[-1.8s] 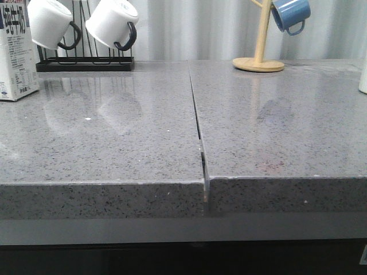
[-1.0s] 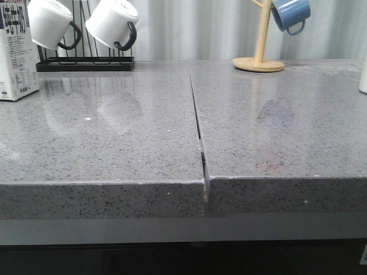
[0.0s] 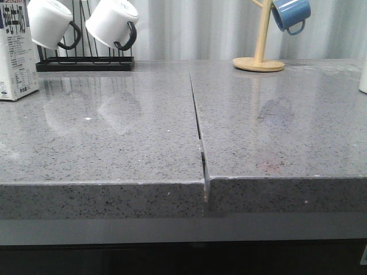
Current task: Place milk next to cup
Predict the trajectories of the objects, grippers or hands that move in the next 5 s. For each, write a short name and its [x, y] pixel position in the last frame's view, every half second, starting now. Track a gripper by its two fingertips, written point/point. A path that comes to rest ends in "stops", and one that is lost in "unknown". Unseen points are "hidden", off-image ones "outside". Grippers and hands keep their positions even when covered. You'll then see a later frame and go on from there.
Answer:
white HOME mug: [365, 74] [365, 74] [365, 74] [365, 74] [365, 74] hidden [331, 34] [243, 32] [214, 58] [204, 70] [204, 72]
robot's right gripper: outside outside outside outside outside outside outside [272, 24]/[273, 24] [236, 57]/[238, 57] [234, 69]/[238, 69] [233, 70]/[247, 71]

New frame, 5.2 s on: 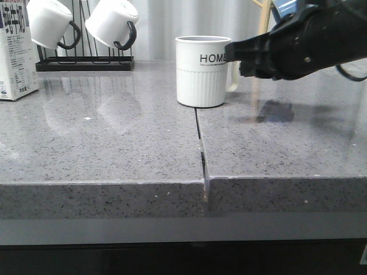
robot's right gripper: [243, 68]/[257, 68] [305, 11]/[305, 11] outside outside stops

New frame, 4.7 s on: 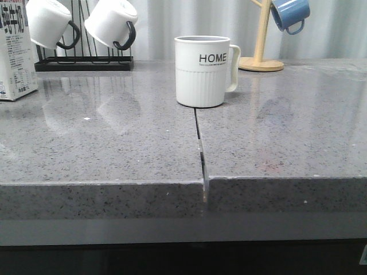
blue and white milk carton: [14, 49] [13, 48] [12, 47] [32, 46] [65, 44] [99, 42] [125, 46] [135, 50] stops
robot's left gripper: outside outside/[4, 10] outside/[11, 20] outside/[14, 10] outside outside [118, 3]/outside [125, 13]/[156, 8] [121, 15]/[166, 8] outside outside

